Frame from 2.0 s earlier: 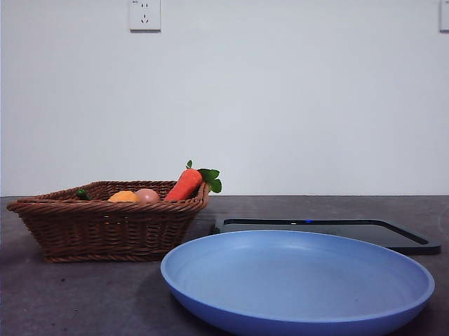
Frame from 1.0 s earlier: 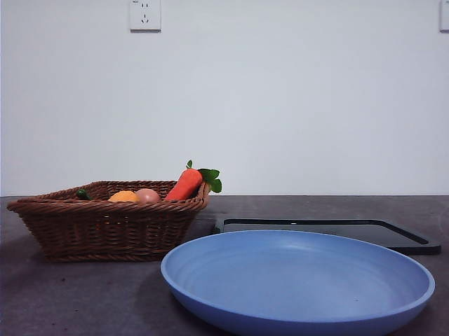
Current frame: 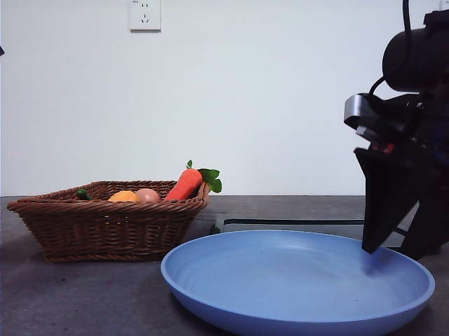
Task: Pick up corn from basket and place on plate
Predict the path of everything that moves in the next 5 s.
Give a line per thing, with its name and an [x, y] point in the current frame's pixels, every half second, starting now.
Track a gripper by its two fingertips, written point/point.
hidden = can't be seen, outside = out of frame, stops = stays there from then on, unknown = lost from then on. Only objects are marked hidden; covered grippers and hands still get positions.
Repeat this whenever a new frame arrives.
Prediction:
blue plate: [297, 283] [303, 280] [322, 111] [338, 22] [347, 34] [335, 76] [286, 131] [268, 152] [267, 150] [267, 145] [307, 187]
orange-yellow corn cob: [124, 206] [124, 206] [124, 206] [124, 206] [126, 184] [155, 149] [218, 140] [232, 138] [227, 136] [267, 126] [324, 179]
left gripper: outside [0, 81]/[18, 43] [23, 108]/[80, 69] [88, 180]/[145, 168] [101, 194]/[149, 189] [136, 158]/[174, 154] [195, 152]/[238, 144] [210, 153]/[263, 145] [205, 153]/[260, 146] [208, 103]/[254, 87] [180, 60]/[225, 41]
right gripper: [368, 253]/[403, 263] [383, 263]/[390, 266] [398, 95]/[405, 99] [419, 12]/[425, 16] [428, 20]/[434, 24] [412, 59]/[417, 63] [357, 118]/[362, 121] [337, 140]/[341, 143] [337, 140]/[342, 143] [337, 139]/[342, 141] [375, 174]/[381, 177]

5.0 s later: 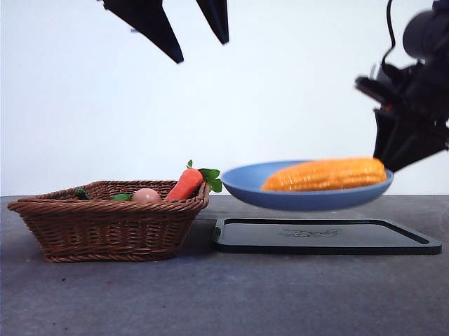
blue plate: [307, 186] [309, 218] [307, 222] stops
orange-yellow corn cob: [324, 177] [320, 212] [316, 216] stops
left gripper: [180, 62]/[225, 43] [172, 29]/[216, 4] [171, 28]/[215, 3] [175, 26]/[211, 5] [184, 20]/[202, 11] [190, 17]/[196, 13] outside outside outside outside outside
right gripper: [375, 171]/[381, 175] [370, 208]/[378, 213] [371, 182]/[389, 193] [399, 85]/[424, 98] [425, 0]/[447, 13] outside outside outside outside outside outside

